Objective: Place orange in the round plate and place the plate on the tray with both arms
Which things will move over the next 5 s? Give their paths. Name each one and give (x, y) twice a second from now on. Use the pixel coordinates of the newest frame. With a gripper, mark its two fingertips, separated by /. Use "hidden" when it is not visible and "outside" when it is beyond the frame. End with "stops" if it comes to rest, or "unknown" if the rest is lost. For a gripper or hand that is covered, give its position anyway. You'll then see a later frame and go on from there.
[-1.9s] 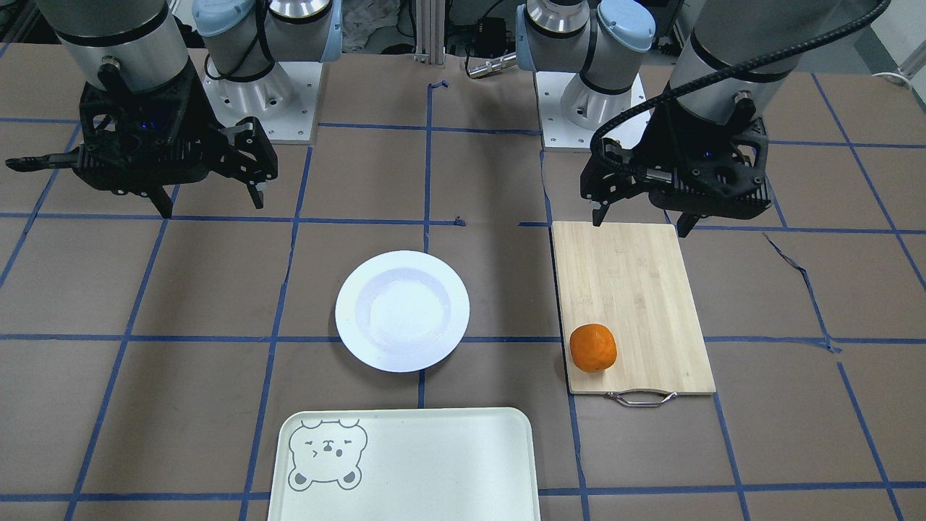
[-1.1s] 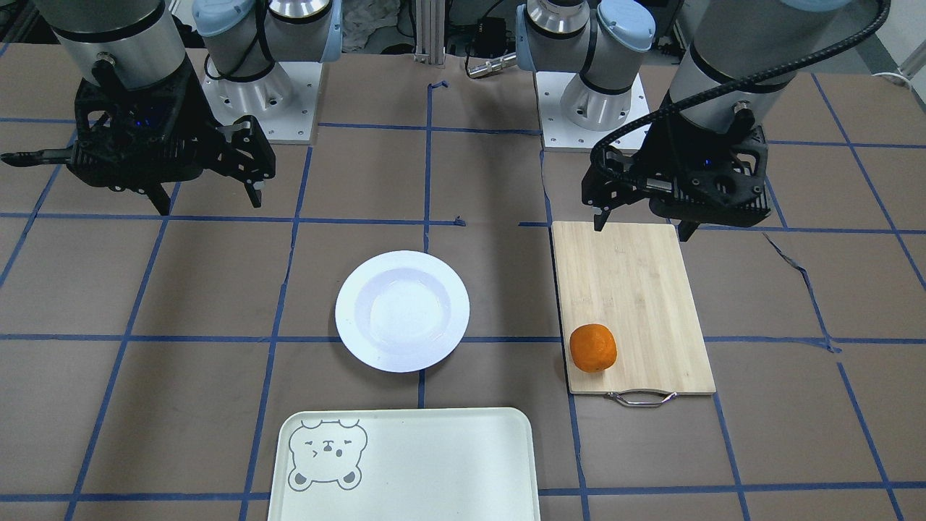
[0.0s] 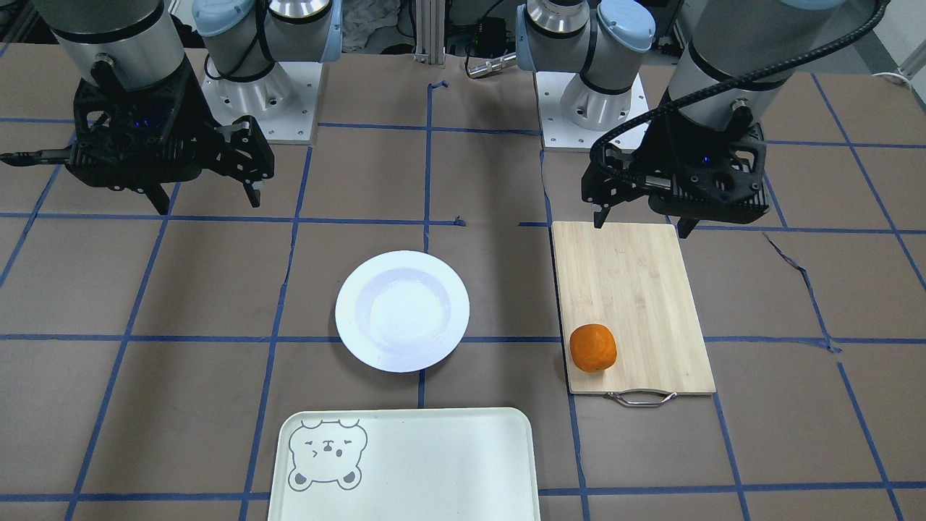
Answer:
orange: (593, 347) (593, 347) (593, 347) (593, 347) (593, 347) (593, 347) (593, 348) (594, 351) (594, 355) (536, 339) (449, 315)
robot's left gripper: (677, 230)/(601, 222) (674, 236)/(598, 228) (645, 266)/(579, 259) (617, 308)/(560, 303) (605, 333)/(552, 327) (611, 338)/(559, 333) (621, 346)/(567, 341) (626, 361)/(572, 357) (623, 370)/(579, 365) (574, 358)/(529, 356) (470, 317)/(427, 323)

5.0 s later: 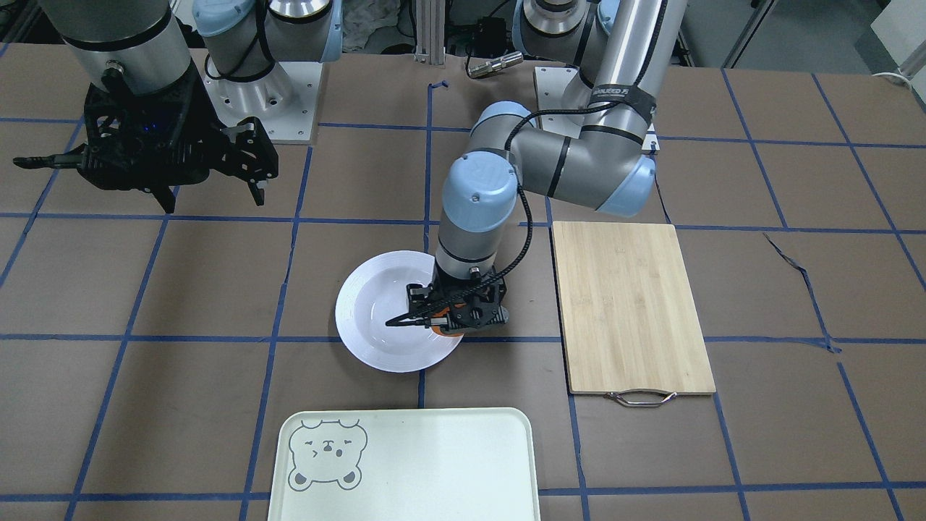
orange: (450, 316) (414, 302) (395, 298) (389, 300) (382, 303) (381, 303) (384, 302) (387, 299) (392, 295) (396, 291) (399, 291)
robot's left gripper: (471, 317)/(428, 323) (425, 294)/(385, 303) (431, 301)/(379, 310) (473, 294)/(415, 300) (522, 222)/(452, 224) (555, 188)/(482, 182) (619, 192)/(548, 185) (633, 179)/(561, 175) (640, 178)/(567, 177) (642, 180)/(570, 180) (646, 180)/(574, 185)
robot's right gripper: (258, 200)/(177, 207) (262, 197)/(183, 203) (249, 207)/(171, 212) (265, 255)/(199, 261) (321, 299)/(269, 303) (360, 316)/(313, 319) (363, 320)/(316, 323) (369, 318)/(323, 322) (374, 315)/(330, 315) (377, 314)/(337, 312) (372, 315)/(349, 313)

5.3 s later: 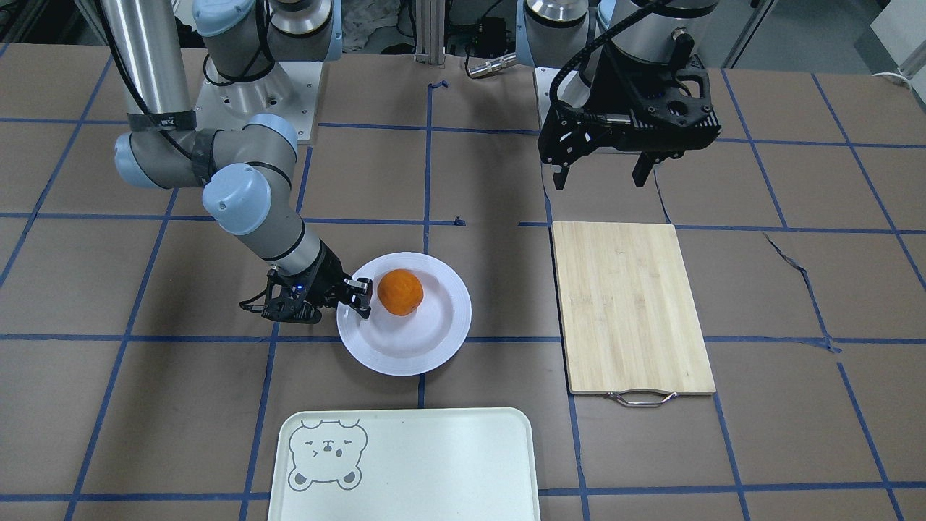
orange: (401, 292) (407, 305) (413, 318) (419, 337) (422, 375) (425, 414) (423, 483) (422, 513) stops
white round plate: (404, 314) (400, 317) (396, 320) (393, 332) (388, 375) (383, 417) (389, 468) (393, 488) (395, 485) stops
robot's left gripper: (633, 182)/(561, 185) (639, 199)/(564, 196) (636, 202)/(562, 198) (637, 202)/(563, 198) (637, 202)/(563, 199) (636, 203)/(563, 200) stops
robot's right gripper: (368, 313)/(354, 313) (364, 311)/(356, 311) (359, 314)/(354, 314) (356, 315)/(354, 315) (346, 332)/(343, 332) (344, 376)/(342, 376) (349, 467)/(347, 466) (355, 494)/(352, 493) (357, 485)/(355, 484) (358, 476)/(354, 475) (343, 488)/(306, 470)

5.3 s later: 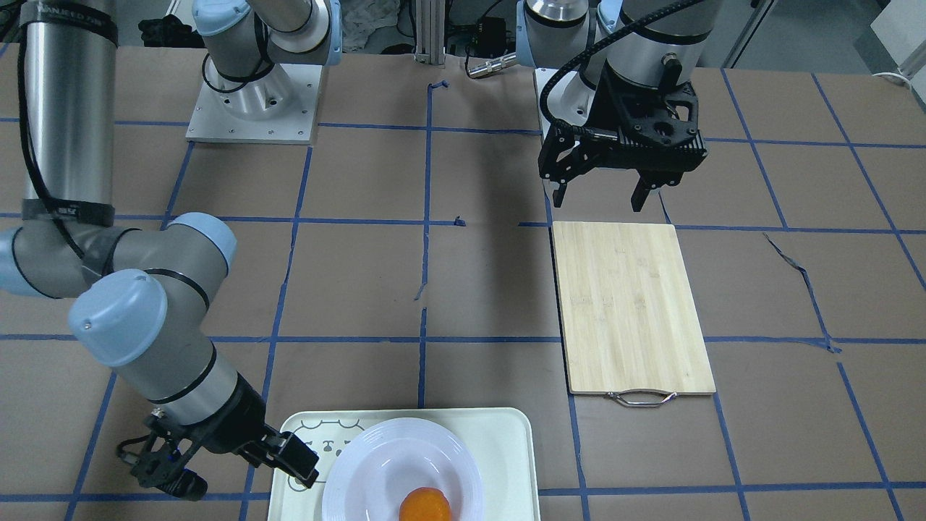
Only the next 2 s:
robot's right gripper: (312, 480)/(264, 461) (239, 379)/(173, 369) (229, 221)/(151, 218) (215, 189)/(129, 190) (217, 189)/(132, 191)

